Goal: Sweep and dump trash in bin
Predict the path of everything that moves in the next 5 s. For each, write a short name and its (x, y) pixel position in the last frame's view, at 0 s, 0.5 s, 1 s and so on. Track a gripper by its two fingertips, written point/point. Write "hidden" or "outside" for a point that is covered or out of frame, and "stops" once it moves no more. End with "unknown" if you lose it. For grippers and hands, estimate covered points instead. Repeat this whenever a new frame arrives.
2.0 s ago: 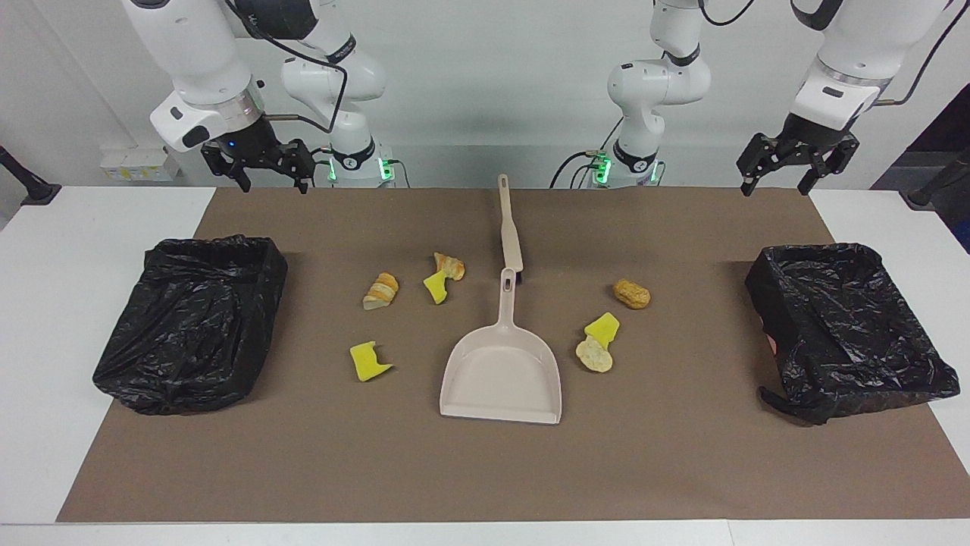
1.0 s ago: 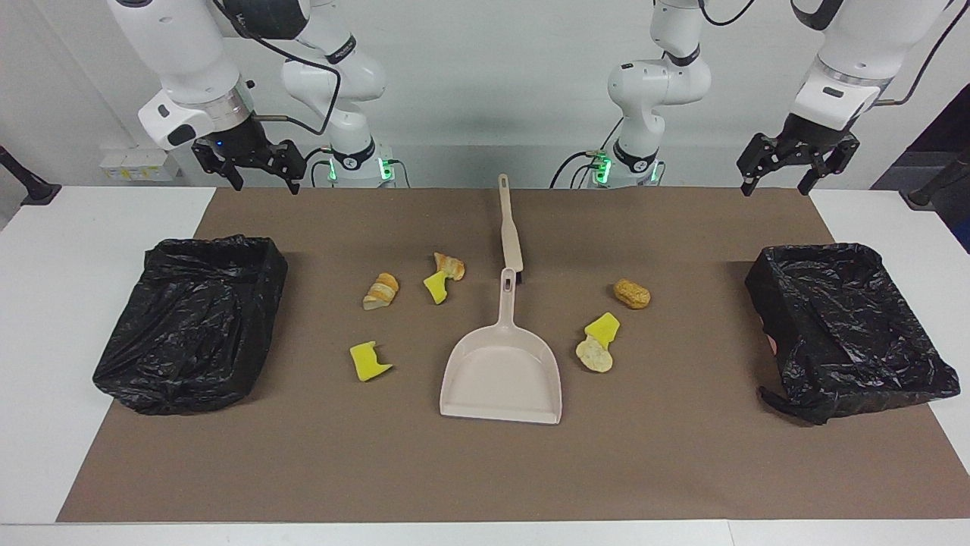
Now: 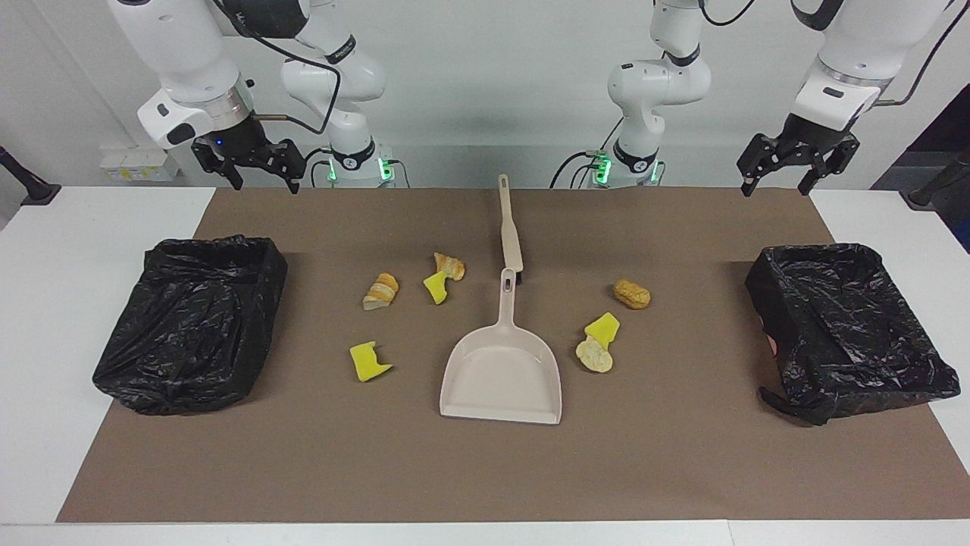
beige dustpan: (502, 364) (502, 364) (502, 364) (502, 364) (502, 364) (502, 364) (502, 364) (502, 364) (500, 366) (498, 369) (480, 359)
beige hand brush: (509, 231) (509, 231) (509, 231) (509, 231) (509, 231) (509, 231) (509, 231) hidden hidden (514, 231) (555, 232)
robot's left gripper: (749, 192)/(802, 190) (748, 192)/(801, 190) (724, 191)/(778, 191) (654, 182)/(705, 183) (559, 188)/(604, 188) (498, 194)/(535, 193) (486, 203)/(521, 203) (489, 205)/(523, 204) (495, 208)/(514, 208) (504, 207)/(513, 207) (540, 198)/(551, 196)
robot's right gripper: (241, 186)/(293, 189) (241, 186)/(293, 189) (243, 192)/(295, 195) (262, 217)/(314, 219) (333, 262)/(382, 261) (418, 291)/(462, 293) (472, 309)/(514, 316) (490, 307)/(522, 312) (495, 309)/(509, 310) (458, 312)/(473, 310) (423, 307)/(437, 299)

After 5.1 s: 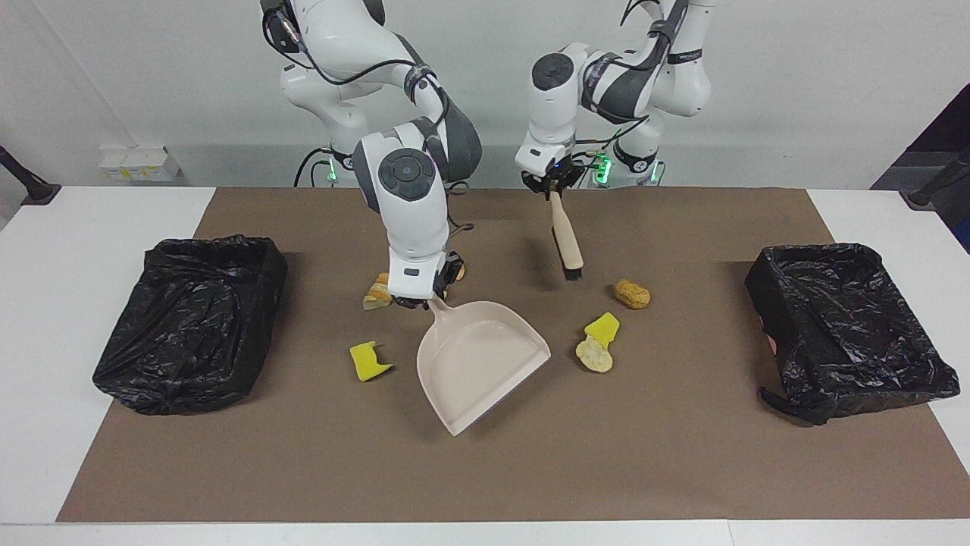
beige dustpan: (476, 356) (482, 337) (482, 334) (483, 330) (487, 329) (494, 328) stops
beige hand brush: (565, 232) (644, 255) (646, 265) (625, 285) (600, 299) (549, 298) (540, 294) (570, 299) (580, 327) (562, 318) (556, 305)
brown bread roll: (632, 294) (632, 294) (625, 296) (605, 301) (577, 305) (532, 302) (513, 296) stops
yellow-green sponge piece: (602, 328) (602, 328) (599, 329) (594, 332) (575, 337) (543, 343) (535, 341) (540, 339) (541, 338) (530, 326) (515, 319)
pale bread chunk: (594, 355) (594, 355) (593, 356) (591, 358) (582, 364) (565, 364) (559, 361) (558, 362) (556, 362) hidden hidden
robot's left gripper: (554, 200)/(564, 197) (626, 229)/(635, 224) (621, 246)/(630, 242) (587, 267)/(597, 265) (557, 273)/(567, 272) (525, 256)/(535, 258) (540, 248)/(551, 250) (600, 278)/(612, 280) (600, 302)/(611, 305) (560, 266)/(570, 270) (541, 257)/(551, 261)
robot's right gripper: (425, 306)/(438, 297) (426, 305)/(434, 294) (422, 319)/(424, 306) (430, 325)/(431, 312) (439, 327)/(440, 315) stops

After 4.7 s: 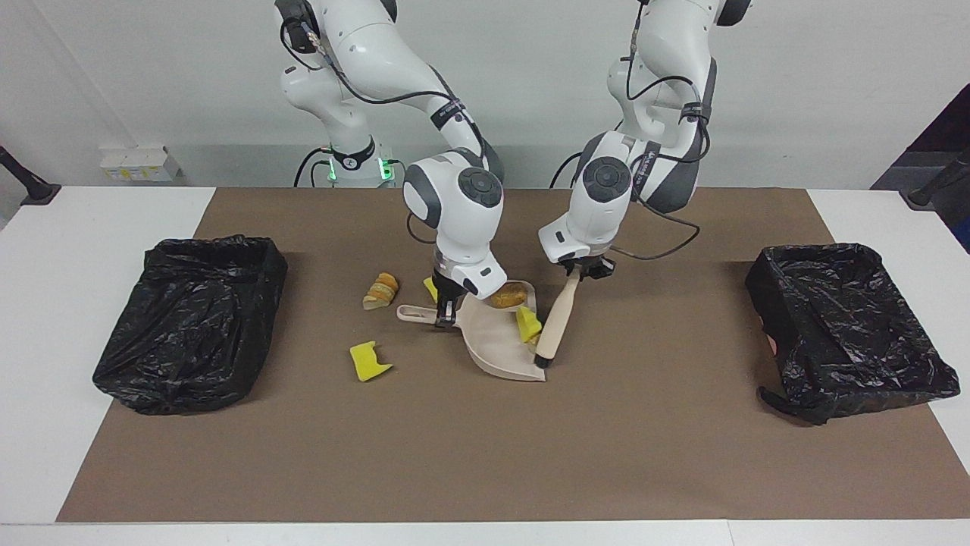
beige dustpan: (496, 328) (496, 328) (488, 326) (411, 306) (317, 287) (189, 286) (121, 306) (87, 301) (65, 297) (80, 295) (150, 300)
beige hand brush: (558, 314) (555, 297) (559, 273) (554, 214) (543, 214) (536, 229) (539, 240) stops
brown bread roll: (508, 294) (506, 294) (498, 292) (426, 268) (339, 247) (224, 247) (171, 272) (206, 281) (230, 287) stops
yellow-green sponge piece: (527, 323) (504, 316) (479, 309) (406, 288) (315, 269) (191, 266) (138, 287) (136, 305) (136, 323) (141, 339) (145, 341)
pale bread chunk: hidden hidden (474, 335) (397, 317) (303, 299) (169, 294) (129, 311) (181, 316) (217, 318) stops
robot's left gripper: (542, 256)/(552, 260) (552, 248)/(563, 252) (584, 202)/(596, 204) (551, 166)/(562, 166) (536, 179)/(546, 179) (522, 199)/(532, 199) (527, 209)/(536, 208) (528, 213)/(537, 213) (523, 218)/(556, 216) (552, 220)/(593, 218) (631, 229)/(676, 229)
robot's right gripper: (439, 327)/(440, 314) (439, 326)/(439, 314) (424, 321)/(426, 308) (351, 305)/(354, 291) (249, 293)/(253, 278) (93, 267)/(101, 252) (33, 278)/(44, 264) outside/(3, 246) outside (30, 254)/(39, 239) (144, 285)/(154, 272)

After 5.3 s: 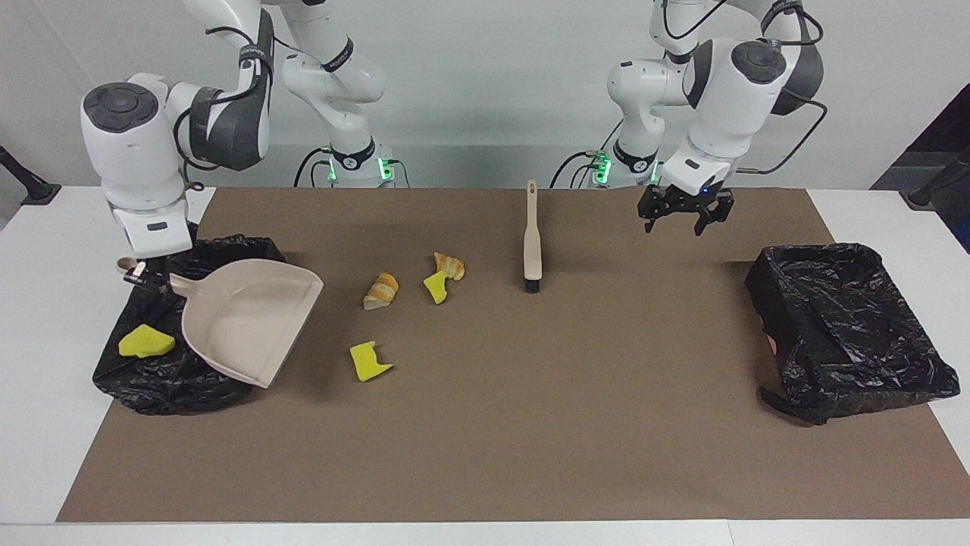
beige dustpan: (242, 315) (330, 352) (398, 355) (449, 364) (513, 380) stops
beige hand brush: (532, 240) (532, 240) (532, 240) (532, 240) hidden hidden hidden (532, 240) (532, 240) hidden (481, 240)
robot's left gripper: (678, 225)/(725, 229) (725, 184)/(779, 188) (738, 183)/(794, 187) (741, 184)/(797, 188) (740, 185)/(796, 189) (733, 222)/(789, 226) (657, 267)/(710, 276) (562, 305)/(611, 312) (508, 312)/(552, 318) (494, 310)/(536, 314) (509, 312)/(523, 313)
robot's right gripper: (189, 297)/(202, 285) (291, 300)/(306, 293) (388, 297)/(404, 294) (473, 315)/(488, 316) (503, 327)/(527, 328) (516, 289)/(558, 289) (518, 235)/(556, 237) (517, 213)/(549, 214) (522, 212)/(536, 213) (529, 213)/(539, 214) (484, 194)/(494, 196)

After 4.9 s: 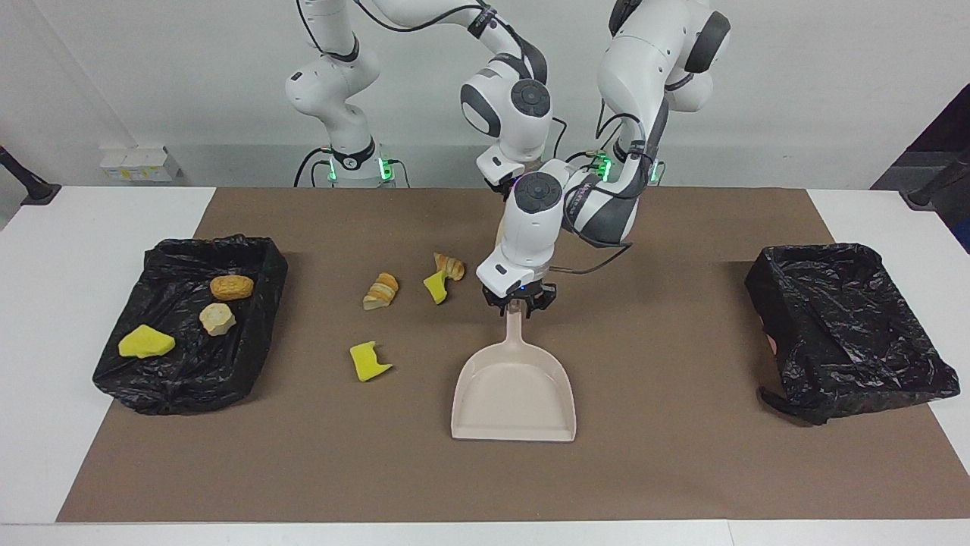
beige dustpan: (514, 381) (515, 375) (548, 339) (550, 290) (532, 276) (523, 271) stops
beige hand brush: (505, 238) (405, 244) (362, 264) (329, 309) (385, 318) (451, 303) (496, 276) (412, 290) (332, 298) (359, 277) (416, 276)
notched yellow sponge piece: (368, 361) (368, 361) (368, 361) (368, 361) (419, 343) (482, 315) (528, 290) stops
striped croissant piece: (380, 291) (380, 291) (380, 291) (380, 291) (380, 291) (380, 291) (380, 291) (380, 291) (380, 291) (386, 291) (432, 286)
small yellow sponge piece: (436, 287) (436, 287) (436, 287) (436, 287) (436, 287) (442, 282) (453, 278) stops
robot's left gripper: (504, 313)/(526, 315) (538, 299)/(552, 303) (612, 247)/(624, 257) (604, 226)/(610, 236) (581, 232)/(587, 242) stops
robot's right gripper: (502, 199)/(512, 201) (413, 200)/(423, 203) (347, 243)/(358, 244) (319, 295)/(331, 294) (355, 294)/(366, 290) (415, 277)/(424, 271) (451, 244)/(460, 237) (354, 261)/(364, 256) (319, 254)/(330, 252) (363, 241)/(374, 242) (420, 241)/(430, 241)

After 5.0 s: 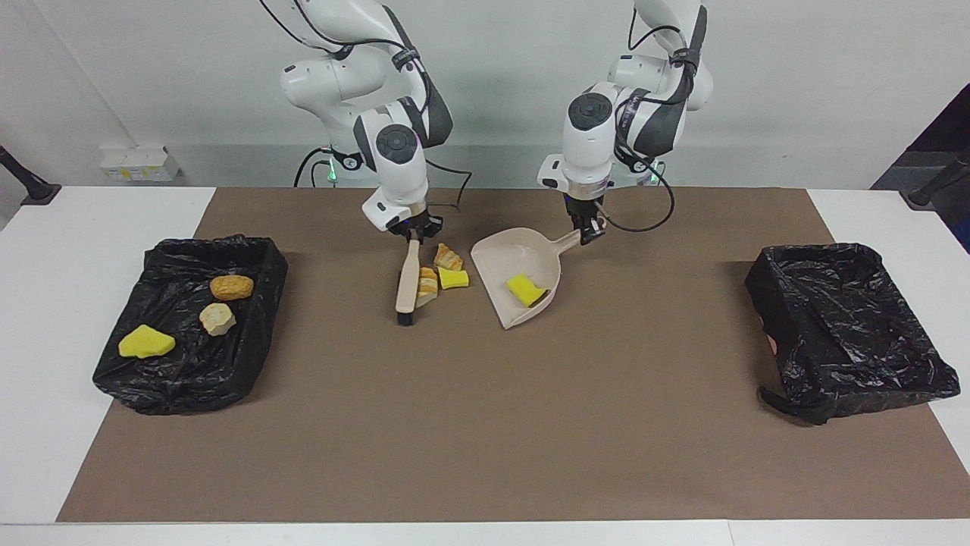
beige dustpan: (523, 271) (523, 272) (524, 278) (526, 279) (526, 280) (527, 283) (565, 292) (639, 282) (776, 250) (892, 249) (910, 273)
beige hand brush: (409, 276) (475, 272) (485, 266) (449, 274) (484, 266) (486, 269) (481, 264) (509, 241) (511, 235) (508, 226) (508, 226)
notched yellow sponge piece: (527, 290) (530, 291) (543, 297) (546, 299) (547, 300) (550, 303) (595, 307) (675, 294) (812, 262) (925, 264) (911, 298)
striped croissant piece: (424, 287) (503, 282) (529, 282) (530, 284) (530, 285) (533, 288) (570, 297) (643, 288) (778, 256) (889, 255) (857, 295)
small croissant piece: (447, 258) (461, 265) (472, 278) (477, 282) (502, 280) (508, 278) (537, 291) (604, 290) (735, 258) (842, 253) (815, 282)
small yellow sponge piece: (453, 278) (506, 255) (512, 254) (514, 256) (516, 256) (517, 260) (543, 271) (608, 264) (735, 230) (849, 229) (841, 268)
robot's left gripper: (578, 234)/(585, 243) (578, 234)/(584, 243) (573, 232)/(581, 241) (573, 233)/(581, 241) (573, 233)/(581, 241) (574, 236)/(584, 244) (595, 236)/(608, 243) (654, 212)/(670, 216) (784, 172)/(801, 177) (931, 174)/(950, 179) outside
robot's right gripper: (414, 241)/(424, 242) (486, 235)/(496, 234) (472, 228)/(483, 227) (429, 241)/(439, 239) (460, 232)/(470, 228) (443, 249)/(453, 245) (453, 234)/(464, 233) (499, 208)/(510, 207) (501, 203)/(513, 203) (475, 194)/(512, 195) (392, 199)/(438, 193)

